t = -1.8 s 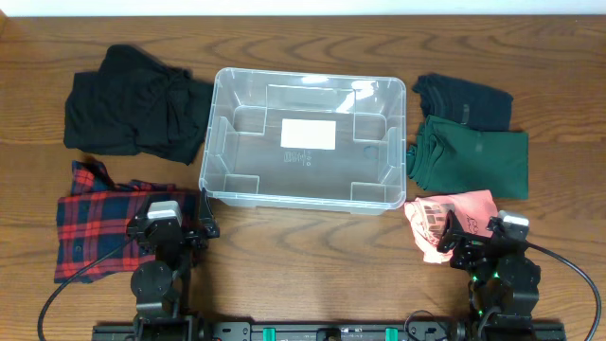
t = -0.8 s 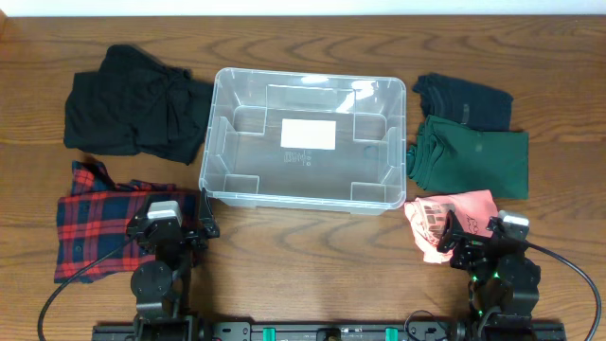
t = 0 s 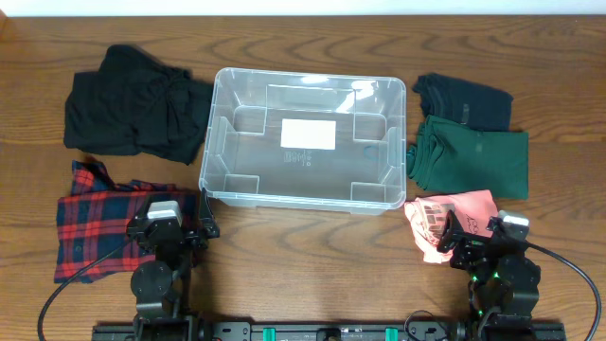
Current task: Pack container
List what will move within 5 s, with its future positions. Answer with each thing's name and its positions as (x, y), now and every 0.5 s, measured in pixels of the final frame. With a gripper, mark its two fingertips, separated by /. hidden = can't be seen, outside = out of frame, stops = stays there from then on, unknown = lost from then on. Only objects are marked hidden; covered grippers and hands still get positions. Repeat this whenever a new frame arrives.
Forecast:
black folded garment: (137, 106) (137, 106) (137, 106) (137, 106) (137, 106) (137, 106) (137, 106) (136, 104) (133, 101) (121, 59) (276, 81)
robot's left gripper: (151, 195)/(202, 190) (156, 196)/(203, 188) (122, 164)/(171, 143) (42, 109)/(90, 75) (9, 149)/(34, 110) (18, 134)/(43, 102) (63, 146)/(83, 117) (87, 128)/(93, 119) (69, 82)/(70, 80) (105, 12)/(107, 11) (294, 51)/(297, 50)

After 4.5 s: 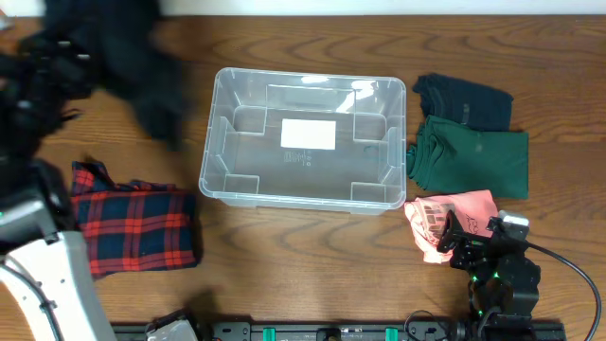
clear plastic bin: (304, 140) (304, 140) (310, 141) (318, 140) (319, 133) stops
black folded garment: (121, 59) (276, 81) (345, 103) (327, 115) (342, 105) (347, 124) (331, 135) (319, 142) stops
robot's left gripper: (105, 12)/(107, 11) (294, 51)/(297, 50) (355, 66)/(359, 65) (298, 100)/(302, 98) (349, 54)/(352, 53) (338, 95)/(341, 93) (271, 128)/(314, 116) (157, 121)/(212, 98) (62, 235)/(99, 185) (30, 274)/(49, 217) (88, 269)/(104, 220)

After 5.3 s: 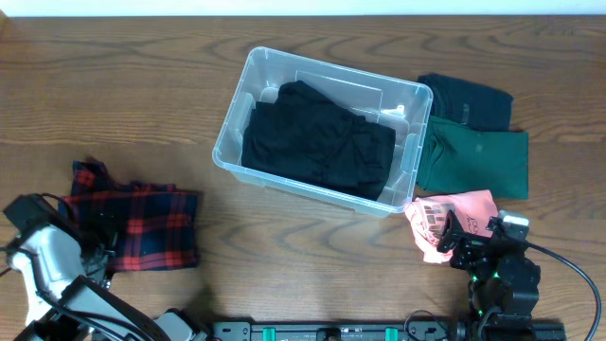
red plaid shirt: (127, 224) (124, 201) (141, 185) (138, 114) (229, 78) (281, 91) (289, 107) (301, 107) (298, 117) stops
robot's left gripper: (108, 271)/(121, 227) (101, 233)/(112, 202) (123, 200)/(126, 192) (108, 123)/(114, 119) (215, 70)/(220, 68) (268, 114)/(273, 107) (271, 124)/(280, 96) (259, 66)/(273, 40) (256, 71)/(286, 57) (267, 106)/(294, 93) (263, 86)/(295, 72)

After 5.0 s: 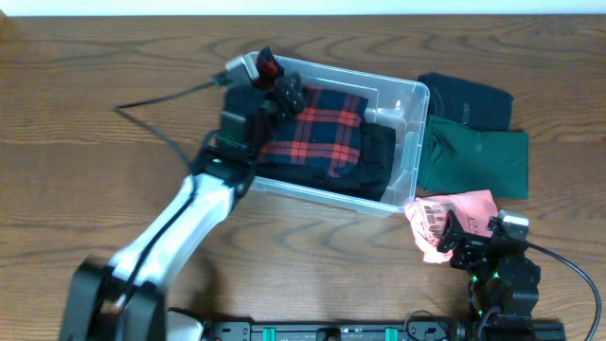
clear plastic bin: (322, 134) (322, 134) (322, 134) (316, 130) (290, 115) (276, 107) (277, 114) (250, 121) (243, 122) stops
black folded garment: (318, 145) (318, 145) (318, 145) (312, 141) (287, 124) (276, 117) (276, 124) (254, 131) (248, 132) stops
red plaid shirt: (297, 119) (295, 120) (295, 120) (290, 118) (264, 110) (253, 108) (250, 111) (225, 113) (219, 114) stops
robot's left gripper: (263, 86)/(295, 72) (168, 97)/(216, 77) (197, 98)/(243, 112) (218, 118)/(240, 124) (178, 128)/(191, 124) (179, 128)/(192, 128) (186, 134)/(195, 137) (147, 131)/(168, 135) (120, 119)/(165, 110) (64, 154)/(119, 126) (67, 160)/(122, 132)
robot's right gripper: (451, 212)/(498, 222) (452, 212)/(500, 223) (453, 212)/(500, 223) (453, 212)/(500, 223) (453, 212)/(500, 223) (452, 212)/(500, 223) (452, 212)/(500, 223) (452, 212)/(500, 223) (452, 212)/(500, 223) (448, 193)/(492, 199) (442, 150)/(490, 158)

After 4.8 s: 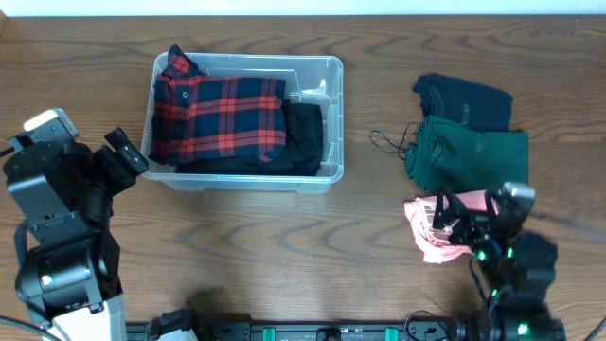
green folded garment: (468, 159) (468, 159) (468, 159) (468, 159) (465, 159) (455, 157) (441, 136) (389, 80) (284, 58) (245, 81) (257, 101)
robot's left gripper: (65, 161)/(120, 132) (71, 159)/(124, 131) (77, 158)/(129, 131) stops
robot's right gripper: (440, 183)/(484, 189) (462, 114)/(512, 124) (528, 140)/(571, 162) (510, 161)/(548, 177) (495, 158)/(521, 170) (490, 166)/(493, 168) (487, 119)/(487, 119) (389, 55)/(389, 55) (287, 43)/(287, 43) (246, 46)/(246, 46) (305, 86)/(306, 86)

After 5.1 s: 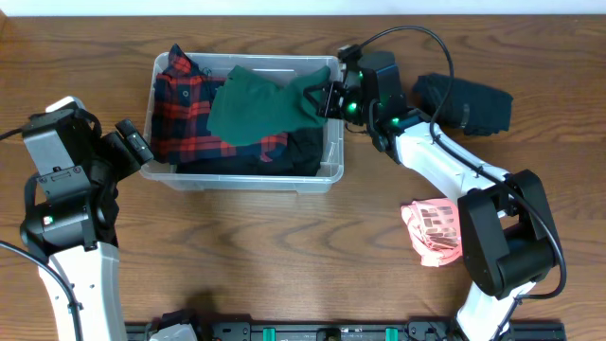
green folded garment: (265, 106) (265, 109) (269, 114) (273, 120) (276, 122) stops
dark navy folded garment: (463, 103) (463, 103) (463, 103) (463, 103) (463, 103) (463, 103) (463, 103) (459, 102) (455, 101) (426, 53) (269, 59)
robot's right gripper: (308, 93)/(308, 93) (298, 92)/(320, 87) (279, 82)/(291, 75) (252, 123)/(260, 120) (272, 100)/(297, 88) (478, 77)/(511, 90) (500, 97)/(522, 113) (495, 111)/(513, 128) (484, 115)/(484, 115) (450, 45)/(450, 46) (303, 58)/(303, 58)

